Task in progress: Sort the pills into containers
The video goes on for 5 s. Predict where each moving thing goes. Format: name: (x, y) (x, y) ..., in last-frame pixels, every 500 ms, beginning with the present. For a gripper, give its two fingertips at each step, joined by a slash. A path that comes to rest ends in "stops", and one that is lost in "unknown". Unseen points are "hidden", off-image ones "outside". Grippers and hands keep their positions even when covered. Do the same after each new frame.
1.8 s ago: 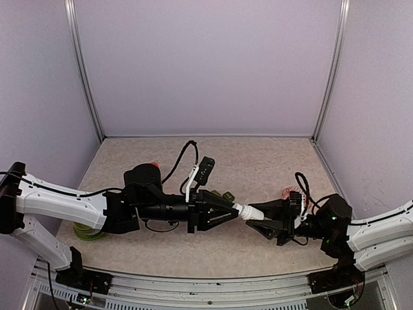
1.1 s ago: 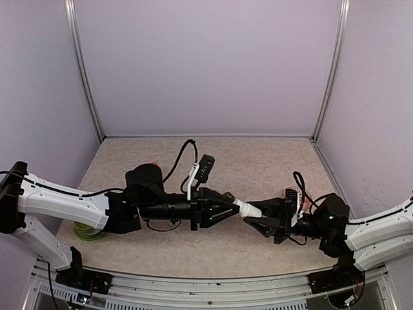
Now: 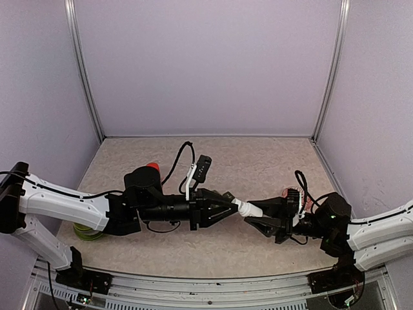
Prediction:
white pill bottle: (248, 209) (248, 208) (248, 207) (250, 207) (253, 214) (259, 204) (255, 199) (244, 200) (236, 201) (229, 205) (227, 210)
robot's left gripper: (234, 204)/(237, 208) (237, 206)/(238, 210) (237, 204)/(241, 206) (240, 204)/(243, 207) (243, 209)/(243, 215) (238, 220)/(239, 235) (230, 210)/(234, 233) (229, 204)/(239, 217) (230, 199)/(242, 210) stops
robot's right gripper: (245, 218)/(247, 206) (244, 219)/(246, 207) (242, 214)/(246, 204) (244, 215)/(248, 204) (249, 221)/(250, 211) (256, 211)/(255, 202) (255, 206)/(255, 196) (240, 207)/(243, 198) (231, 209)/(235, 200) (222, 212)/(227, 204) (214, 223)/(218, 213)

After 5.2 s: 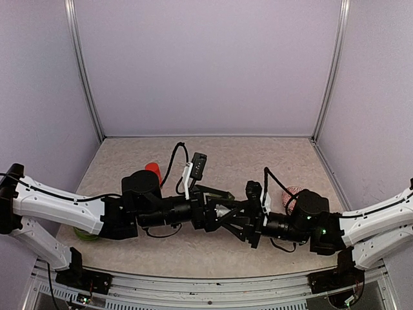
white pill bottle: (226, 212) (233, 204) (229, 208) (229, 209) (232, 204) (231, 205) (234, 214) (247, 217) (248, 219) (248, 216) (249, 215)
robot's left gripper: (228, 195)/(242, 205) (227, 193)/(242, 204) (226, 194)/(241, 205) (226, 191)/(240, 202) (227, 191)/(240, 202) (225, 193)/(240, 203) (227, 194)/(240, 207) (235, 201)/(242, 210) (241, 207)/(246, 214) stops
robot's right gripper: (217, 219)/(221, 209) (231, 205)/(236, 196) (222, 214)/(227, 205) (218, 218)/(222, 208) (233, 206)/(239, 197) (221, 214)/(226, 204) (232, 223)/(235, 212) (243, 223)/(246, 211) (242, 226)/(245, 214) (243, 222)/(247, 210) (245, 221)/(249, 209)

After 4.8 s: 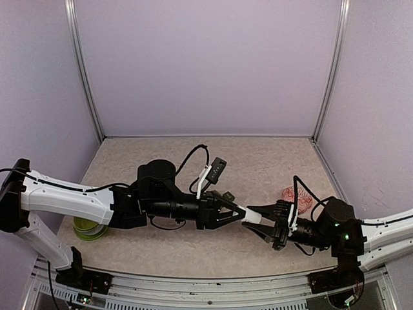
white pill bottle: (248, 215) (251, 214) (249, 218) (245, 226) (241, 221) (237, 211) (237, 209) (240, 212) (242, 214) (243, 215) (246, 222)
robot's left gripper: (241, 210)/(244, 214) (241, 211)/(244, 215) (240, 215)/(242, 219) (236, 222)/(236, 231) (232, 213)/(232, 246) (229, 205)/(238, 222) (225, 205)/(237, 217) (227, 202)/(236, 214) (231, 211)/(235, 217) (232, 213)/(234, 216) (235, 218)/(236, 223)
robot's right gripper: (244, 222)/(248, 209) (246, 221)/(250, 209) (245, 225)/(248, 213) (243, 231)/(243, 221) (240, 226)/(240, 217) (233, 215)/(237, 206) (222, 220)/(227, 210) (225, 227)/(229, 217) (236, 222)/(240, 212) (237, 223)/(241, 212) (241, 227)/(243, 218)

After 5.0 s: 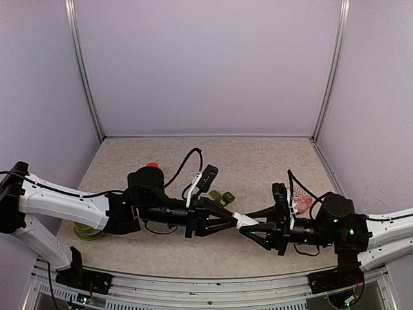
white pill bottle: (246, 222) (245, 222) (245, 223) (244, 225) (235, 216) (207, 195) (194, 180) hidden hidden hidden (190, 176)
robot's left gripper: (235, 218)/(236, 223) (235, 218)/(235, 224) (235, 219)/(236, 224) (234, 220)/(235, 224) (225, 211)/(227, 215) (198, 194)/(203, 196) (189, 178)/(194, 180) (184, 177)/(189, 179) (178, 175)/(191, 180) (178, 165)/(200, 170) (194, 190)/(214, 194)
robot's right gripper: (241, 227)/(243, 218) (241, 226)/(242, 219) (240, 227)/(244, 215) (240, 224)/(248, 210) (243, 219)/(259, 203) (244, 220)/(261, 205) (244, 221)/(261, 207) (244, 222)/(261, 207) (243, 223)/(260, 208) (243, 218)/(264, 204) (249, 199)/(269, 193)

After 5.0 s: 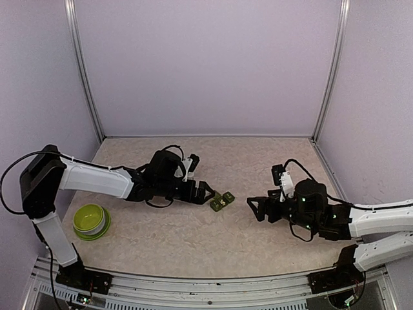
robot's left gripper: (194, 190)/(214, 194) (201, 202)/(218, 201) (205, 196)/(221, 193) (210, 197)/(225, 193) (212, 196)/(225, 192) (214, 195)/(226, 192) (214, 191)/(226, 193) (215, 192)/(225, 196) (213, 191)/(223, 195) stops
robot's right gripper: (249, 199)/(269, 193) (242, 197)/(256, 194) (226, 193)/(236, 191) (227, 195)/(235, 193) (229, 198)/(235, 197) (229, 198)/(233, 197) (228, 196)/(232, 196) (227, 193)/(231, 192) stops

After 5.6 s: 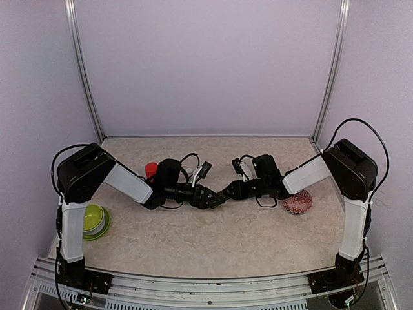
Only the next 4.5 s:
green pill organizer: (218, 198) (219, 198) (219, 200) (220, 202) (220, 207) (220, 213) stops
robot's left gripper: (216, 197)/(224, 201) (220, 195)/(228, 198) (220, 194)/(229, 198) (220, 195)/(229, 199) (222, 199)/(232, 203) (220, 205)/(230, 209) (219, 202)/(230, 206) (224, 206)/(234, 212) (222, 218)/(232, 225) (222, 219)/(232, 226)
robot's right gripper: (225, 192)/(230, 191) (225, 192)/(230, 191) (225, 197)/(232, 195) (225, 198)/(233, 197) (225, 198)/(234, 197) (226, 198)/(234, 197) (227, 198)/(235, 197) (231, 203)/(239, 201) (227, 211)/(236, 208) (229, 214)/(237, 211)

